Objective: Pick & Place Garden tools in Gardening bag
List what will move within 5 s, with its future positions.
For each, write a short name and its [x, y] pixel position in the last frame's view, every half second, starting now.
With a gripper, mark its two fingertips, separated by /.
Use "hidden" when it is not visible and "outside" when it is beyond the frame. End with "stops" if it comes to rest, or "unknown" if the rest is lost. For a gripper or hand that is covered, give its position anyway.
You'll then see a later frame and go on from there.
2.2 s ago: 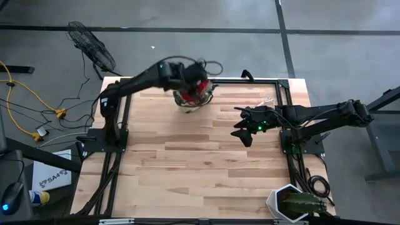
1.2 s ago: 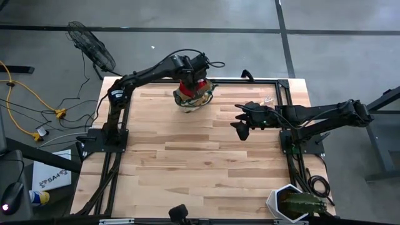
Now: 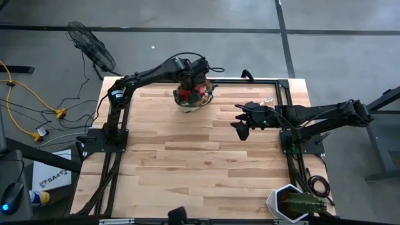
beige and green gardening bag: [194, 96] [194, 96] [194, 96] [194, 96] [194, 96] [194, 96] [194, 96] [194, 96] [195, 101] [197, 106] [199, 112]
robot's left gripper: [190, 85]/[194, 94] [190, 83]/[193, 94] [196, 99]/[195, 111] [195, 103]/[194, 112] [198, 103]/[196, 112] [193, 101]/[191, 109] [192, 102]/[191, 109] [192, 105]/[192, 105] [194, 102]/[194, 103] [201, 102]/[201, 102] [209, 110]/[209, 110]

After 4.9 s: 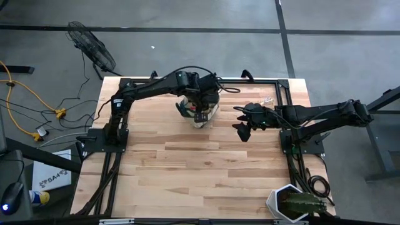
beige and green gardening bag: [198, 111] [207, 118] [216, 126] [220, 129] [220, 129] [220, 129] [222, 130] [223, 131] [224, 132] [225, 134] [225, 136]
robot's left gripper: [207, 108]/[207, 109] [215, 117]/[215, 117] [217, 123]/[217, 123] [218, 122]/[218, 122] [218, 123]/[218, 123] [218, 123]/[218, 123] [221, 124]/[221, 124] [226, 122]/[226, 122] [226, 130]/[226, 130] [221, 129]/[221, 129] [221, 129]/[221, 129]
robot's right gripper: [233, 126]/[237, 119] [231, 130]/[234, 124] [234, 138]/[238, 132] [232, 137]/[236, 131] [231, 135]/[235, 127] [230, 136]/[233, 129] [230, 141]/[233, 134] [235, 144]/[238, 137] [236, 153]/[239, 148] [236, 149]/[238, 144] [235, 137]/[238, 130]

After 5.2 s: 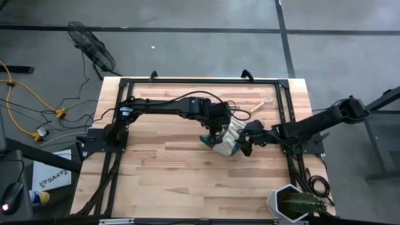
robot's left gripper: [221, 129]/[221, 129] [228, 127]/[228, 127] [232, 138]/[232, 138] [235, 151]/[235, 151] [237, 152]/[237, 152] [237, 136]/[237, 136] [238, 131]/[238, 131] [236, 132]/[236, 132] [235, 134]/[235, 134] [234, 137]/[234, 137] [234, 138]/[234, 139]
robot's right gripper: [235, 141]/[239, 135] [236, 147]/[239, 141] [233, 148]/[237, 141] [228, 143]/[232, 136] [229, 139]/[232, 132] [233, 144]/[236, 138] [239, 137]/[244, 132] [244, 141]/[248, 136] [247, 140]/[251, 135] [252, 122]/[258, 118] [251, 112]/[258, 112]

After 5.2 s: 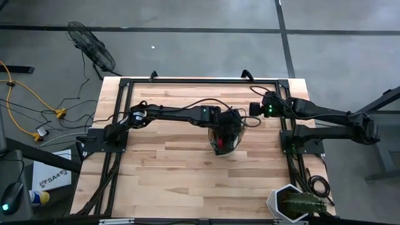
robot's left gripper: [234, 138]/[235, 140] [234, 133]/[233, 144] [237, 121]/[234, 135] [228, 99]/[227, 112] [220, 84]/[223, 96] [214, 77]/[217, 89] [209, 73]/[211, 83] stops
robot's right gripper: [250, 109]/[257, 110] [251, 107]/[257, 110] [251, 107]/[258, 110] [252, 102]/[258, 105] [254, 94]/[262, 90] [254, 97]/[263, 94] [252, 93]/[260, 96] [255, 100]/[261, 106] [254, 104]/[258, 111] [254, 105]/[258, 112] [252, 109]/[257, 115]

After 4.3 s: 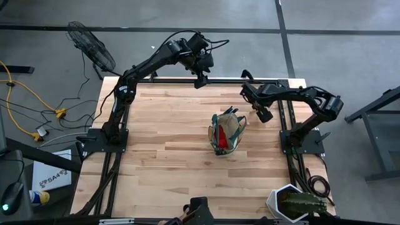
small rake with wooden handle: [261, 105] hidden hidden hidden [258, 104] hidden [250, 95] [245, 98] [238, 101] [232, 103] [228, 105]
robot's left gripper: [209, 73]/[210, 83] [209, 73]/[210, 84] [208, 74]/[209, 84] [208, 74]/[209, 84] [208, 74]/[209, 84] [214, 76]/[214, 86] [238, 91]/[233, 104] [248, 94]/[243, 109] [242, 94]/[239, 109] [236, 95]/[233, 110] [232, 100]/[230, 109]
robot's right gripper: [254, 105]/[258, 112] [252, 109]/[256, 115] [253, 110]/[256, 114] [254, 112]/[256, 113] [251, 110]/[253, 111] [252, 108]/[254, 108] [251, 109]/[252, 109] [249, 110]/[249, 108] [247, 113]/[248, 111] [237, 108]/[238, 106] [234, 113]/[234, 110]

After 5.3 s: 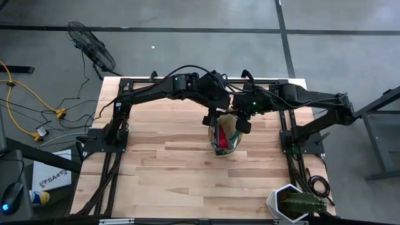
small rake with wooden handle: [226, 108] [226, 108] [226, 109] [226, 110] [223, 104] [225, 105] hidden hidden [255, 79] stops
robot's left gripper: [229, 104]/[227, 113] [228, 106]/[226, 112] [227, 110]/[226, 113] [225, 110]/[224, 113] [222, 102]/[221, 105] [226, 104]/[226, 107] [238, 103]/[238, 105] [257, 85]/[257, 88] [258, 79]/[258, 82] stops
robot's right gripper: [231, 113]/[232, 110] [231, 112]/[231, 110] [231, 113]/[232, 111] [237, 114]/[239, 105] [258, 103]/[262, 96] [252, 108]/[256, 101] [247, 116]/[251, 110] [241, 103]/[244, 96] [241, 94]/[245, 86] [240, 96]/[243, 87] [233, 94]/[236, 85]

